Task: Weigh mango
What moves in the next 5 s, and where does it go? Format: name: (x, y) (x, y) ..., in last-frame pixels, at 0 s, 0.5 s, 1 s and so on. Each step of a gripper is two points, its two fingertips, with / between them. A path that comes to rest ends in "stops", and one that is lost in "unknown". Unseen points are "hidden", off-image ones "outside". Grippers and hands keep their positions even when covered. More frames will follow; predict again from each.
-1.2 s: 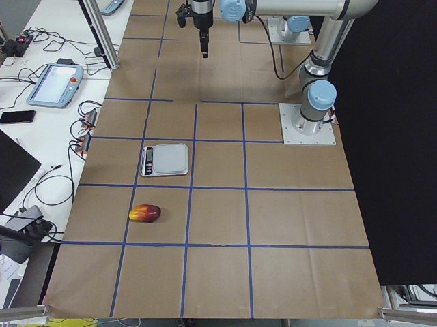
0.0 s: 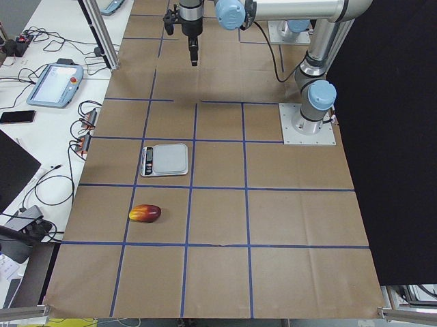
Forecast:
red and yellow mango: (145, 213) (145, 213) (145, 213) (145, 213) (145, 213) (145, 213) (145, 213) (144, 211) (143, 208) (144, 202) (156, 174)
black robot gripper: (195, 66)/(195, 59) (172, 115)/(173, 107) (152, 165)/(154, 156) (142, 208)/(144, 196) (141, 215)/(143, 202) (140, 223)/(142, 208) (138, 229)/(141, 212) (137, 226)/(140, 210) (136, 223)/(139, 208) (137, 216)/(140, 202) (150, 185)/(152, 173)

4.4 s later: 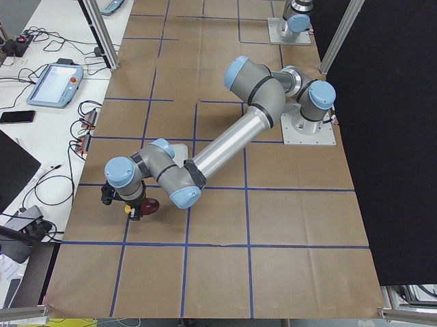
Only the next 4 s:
red and yellow mango: (143, 206) (154, 178) (165, 151) (167, 155) stops
black robot gripper: (135, 220)/(138, 206) (148, 189)/(150, 177) (160, 161)/(161, 150) (162, 164)/(163, 154) (168, 148)/(169, 138) (177, 123)/(177, 114) (185, 100)/(185, 91) (195, 83)/(195, 75) (205, 67)/(205, 59)

